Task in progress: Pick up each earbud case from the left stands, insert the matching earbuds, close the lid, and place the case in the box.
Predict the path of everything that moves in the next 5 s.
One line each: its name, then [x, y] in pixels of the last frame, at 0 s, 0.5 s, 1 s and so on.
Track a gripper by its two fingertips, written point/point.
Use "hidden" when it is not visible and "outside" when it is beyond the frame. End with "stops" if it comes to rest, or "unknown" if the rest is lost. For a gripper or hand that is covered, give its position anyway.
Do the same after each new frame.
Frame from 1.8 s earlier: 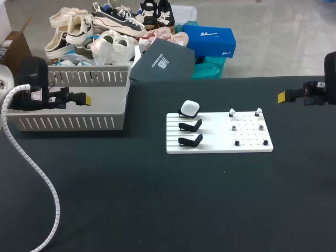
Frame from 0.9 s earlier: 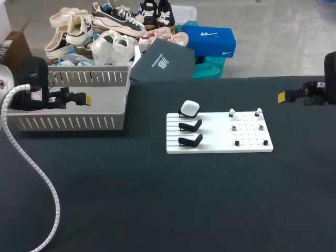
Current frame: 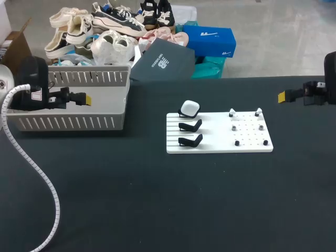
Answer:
robot's left gripper: [66, 106]/[90, 103] [73, 94]/[95, 97] [99, 77]/[112, 91] [133, 75]/[136, 97] [158, 86]/[159, 105] [169, 97]/[169, 112] [175, 101]/[175, 111] [180, 104]/[181, 115] [184, 105]/[185, 112] [187, 106]/[188, 113] [188, 108]/[189, 114]

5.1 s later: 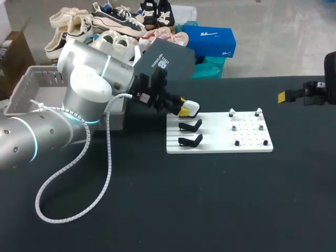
white earbud case: [190, 108] [191, 107] [185, 88] [192, 90] [198, 101] [200, 104] [205, 108] [211, 113] [213, 115] [215, 114] [216, 114]
robot's left gripper: [188, 107]/[189, 114] [190, 108]/[190, 112] [185, 89]/[185, 93] [193, 87]/[191, 93] [199, 103]/[199, 109] [199, 104]/[200, 110] [200, 106]/[202, 112] [211, 112]/[212, 118] [213, 115]/[213, 121] [216, 113]/[215, 120] [216, 113]/[216, 120]
robot's right gripper: [281, 100]/[304, 102] [281, 100]/[304, 102] [281, 100]/[304, 102] [281, 100]/[304, 102] [281, 100]/[304, 102] [281, 100]/[304, 102] [281, 100]/[304, 102] [274, 110]/[297, 109] [259, 121]/[280, 116] [248, 125]/[270, 120] [233, 126]/[256, 121]

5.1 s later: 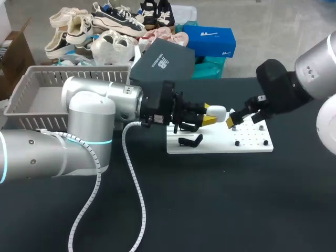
robot's right gripper: [230, 125]/[253, 121] [223, 121]/[246, 117] [220, 119]/[244, 115] [220, 119]/[244, 115] [220, 115]/[244, 111] [235, 99]/[261, 92] [258, 111]/[285, 100] [255, 114]/[277, 105] [256, 114]/[268, 109] [257, 114]/[268, 110] [259, 113]/[263, 111]

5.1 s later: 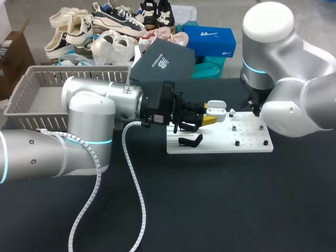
white earbud: hidden hidden [267, 97] [242, 97] [240, 99] [243, 101] [233, 108] [231, 107] [226, 107] [223, 107] [221, 107]
robot's right gripper: [259, 113]/[263, 111] [263, 105]/[267, 103] [266, 102]/[271, 100] [241, 102]/[246, 100] [239, 105]/[245, 103] [243, 105]/[249, 105] [235, 110]/[241, 111] [233, 108]/[239, 109] [226, 106]/[230, 108] [225, 105]/[229, 107] [223, 106]/[226, 108]

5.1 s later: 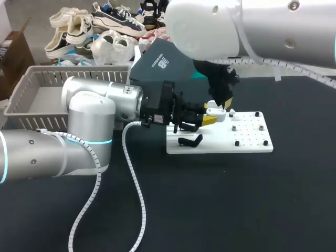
robot's right gripper: [223, 106]/[227, 108] [220, 105]/[224, 107] [220, 106]/[224, 108] [220, 108]/[224, 109] [221, 109]/[224, 110] [221, 110]/[224, 112] [217, 108]/[226, 112] [209, 96]/[231, 108] [217, 97]/[248, 110] [237, 103]/[272, 115] [241, 100]/[274, 116]

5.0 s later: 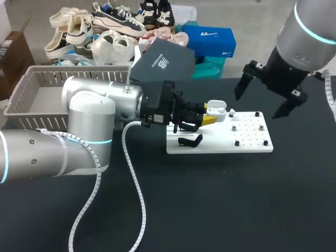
robot's right gripper: [241, 100]/[274, 116] [243, 99]/[273, 118] [243, 100]/[274, 119] [243, 100]/[274, 119] [243, 100]/[274, 119] [243, 100]/[274, 119] [243, 100]/[274, 119] [243, 100]/[274, 119] [243, 100]/[274, 119] [243, 100]/[274, 119] [245, 89]/[277, 103]

